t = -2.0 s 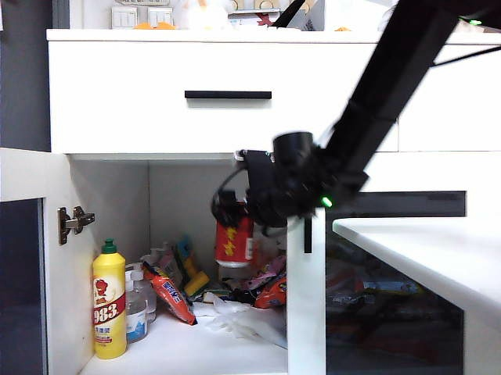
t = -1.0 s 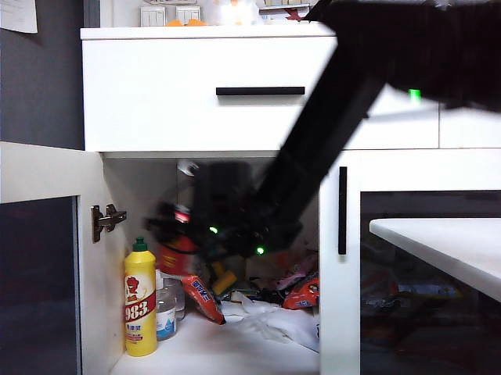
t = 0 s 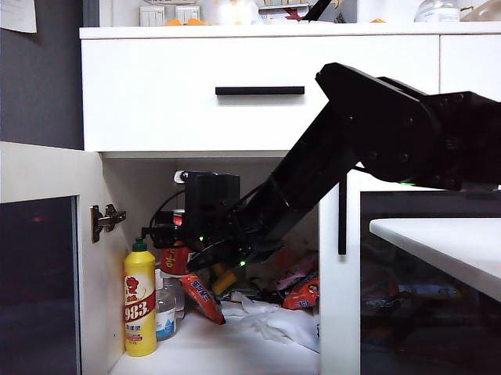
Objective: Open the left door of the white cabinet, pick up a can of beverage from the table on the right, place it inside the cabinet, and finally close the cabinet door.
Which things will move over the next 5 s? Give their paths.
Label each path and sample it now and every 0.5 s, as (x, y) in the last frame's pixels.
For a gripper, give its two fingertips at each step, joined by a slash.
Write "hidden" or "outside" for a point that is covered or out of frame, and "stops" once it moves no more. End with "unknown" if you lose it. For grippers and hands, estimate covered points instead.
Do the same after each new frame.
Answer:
red beverage can: (176, 244) (195, 243) (216, 243) (219, 243) (219, 243) (221, 323) (207, 333) stops
robot's right gripper: (163, 223)/(192, 224) (177, 227)/(206, 225) (195, 224)/(224, 225) (204, 224)/(232, 225) (196, 223)/(225, 225) (200, 209)/(238, 213) (167, 202)/(209, 208) (129, 216)/(157, 221) (116, 262)/(116, 262) (154, 153)/(155, 153) outside

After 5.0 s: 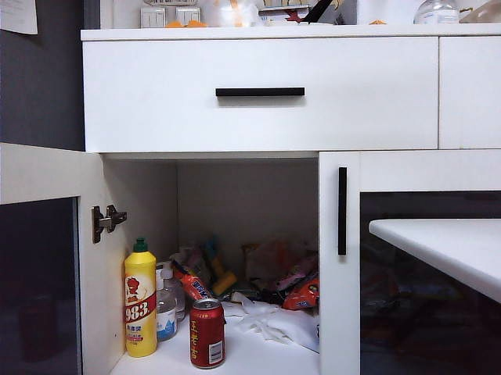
white cabinet door with glass panel: (49, 259) (49, 259) (49, 259) (49, 259) (49, 259) (49, 259) (116, 258) (190, 260) (199, 261) (201, 262) (204, 262)
robot's left gripper: outside outside outside outside outside outside (32, 144)/(33, 143) (114, 137)/(115, 136) (185, 128)/(186, 127) (212, 177)/(213, 176) (221, 193)/(221, 193)

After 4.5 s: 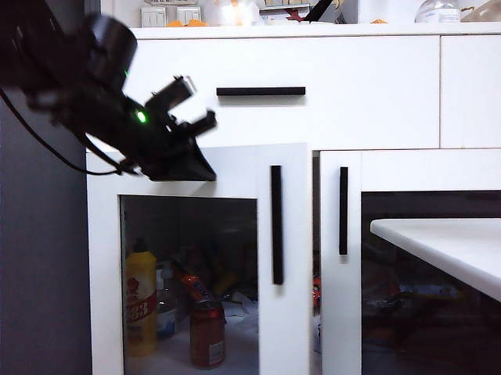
robot's left gripper: (213, 177)/(213, 177) (220, 194)/(221, 194) (235, 177)/(235, 177) (244, 187)/(245, 186) (251, 183)/(252, 183) (242, 133)/(243, 133) outside outside outside outside (7, 178)/(7, 178)
robot's right gripper: outside outside (312, 18)/(313, 18) (308, 29)/(309, 30) (315, 34)/(316, 35) outside outside outside outside outside outside

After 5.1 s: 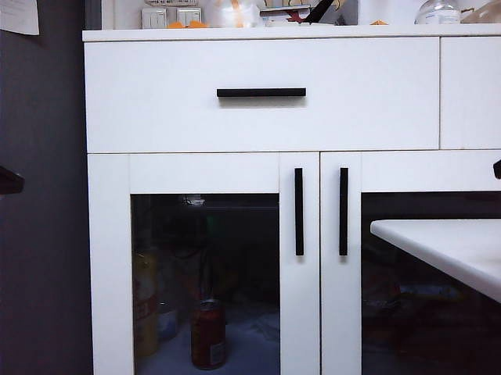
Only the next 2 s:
robot's left gripper: (6, 178)/(6, 178) outside outside outside outside

